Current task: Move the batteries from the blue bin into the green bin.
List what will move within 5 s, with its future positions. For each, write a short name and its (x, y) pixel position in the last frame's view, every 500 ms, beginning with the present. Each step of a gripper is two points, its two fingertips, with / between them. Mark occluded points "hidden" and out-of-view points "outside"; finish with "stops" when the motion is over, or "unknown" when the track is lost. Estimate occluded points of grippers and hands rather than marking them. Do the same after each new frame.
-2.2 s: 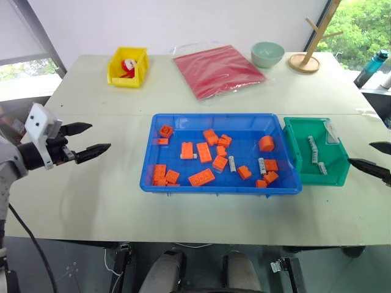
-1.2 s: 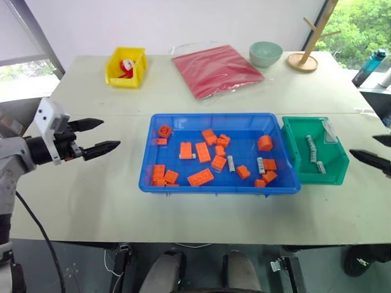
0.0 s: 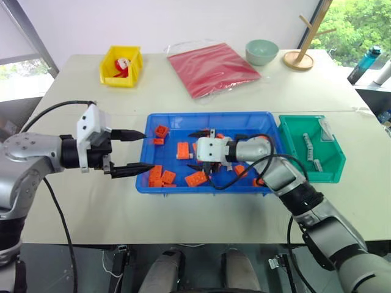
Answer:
grey battery: (185, 156) (181, 155) (181, 155) (181, 155) (181, 156) (181, 156) (181, 156) (181, 155) (183, 154) (223, 153) (286, 153)
long orange brick: (183, 150) (178, 150) (175, 142) (179, 131) (181, 140) stops
left gripper: (147, 136)/(155, 165) (152, 134)/(160, 164) (153, 138)/(160, 168) (154, 138)/(161, 168) (154, 140)/(161, 169) (154, 140)/(163, 169) (155, 139)/(164, 168) (155, 138)/(163, 166) (152, 135)/(161, 163) (154, 134)/(163, 161) (160, 134)/(169, 161)
right gripper: (188, 135)/(186, 165) (181, 141)/(180, 156) (178, 136)/(175, 143) (181, 124)/(174, 136) (182, 141)/(178, 155) (182, 151)/(178, 160) (183, 146)/(179, 154) (184, 144)/(180, 157) (184, 149)/(182, 157) (231, 144)/(224, 150) (308, 134)/(291, 142)

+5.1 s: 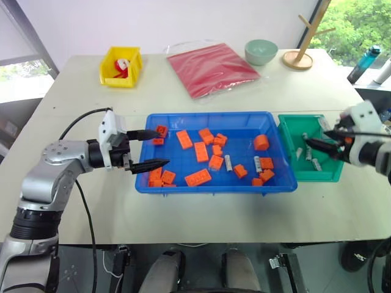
grey battery: (228, 163) (229, 163) (229, 163) (231, 148) (286, 135) hidden hidden hidden hidden hidden hidden
small orange brick: (266, 175) (267, 176) (268, 176) (268, 176) (269, 176) (269, 177) (270, 177) (270, 177) (272, 180) (273, 182) (274, 182)
left gripper: (161, 134)/(170, 161) (160, 134)/(169, 161) (158, 133)/(169, 160) (158, 130)/(169, 157) (162, 128)/(171, 155) (163, 130)/(173, 156) (162, 131)/(172, 158) (160, 129)/(171, 156) (158, 128)/(170, 155) stops
right gripper: (323, 132)/(304, 140) (273, 134)/(257, 148) (237, 151)/(224, 168) (237, 146)/(230, 155) (292, 138)/(286, 143) (305, 140)/(299, 149) (268, 144)/(263, 160) (258, 145)/(259, 169) (258, 148)/(262, 174) (257, 152)/(259, 171) (263, 135)/(261, 150)

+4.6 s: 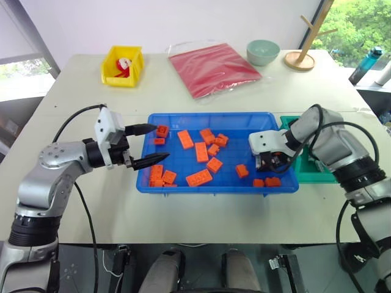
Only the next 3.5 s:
grey battery: (258, 161) (260, 159) (258, 158) (259, 158) (258, 158) (257, 158) (247, 155) (302, 143)
left gripper: (158, 127)/(170, 154) (156, 127)/(169, 153) (161, 122)/(172, 149) (158, 127)/(170, 154) (158, 128)/(169, 155) (158, 126)/(170, 153) (158, 125)/(170, 153) (148, 125)/(160, 150)
right gripper: (257, 153)/(257, 170) (265, 131)/(262, 145) (257, 147)/(254, 175) (259, 148)/(256, 169) (258, 148)/(256, 168) (256, 149)/(255, 167) (247, 146)/(245, 164) (309, 131)/(294, 148)

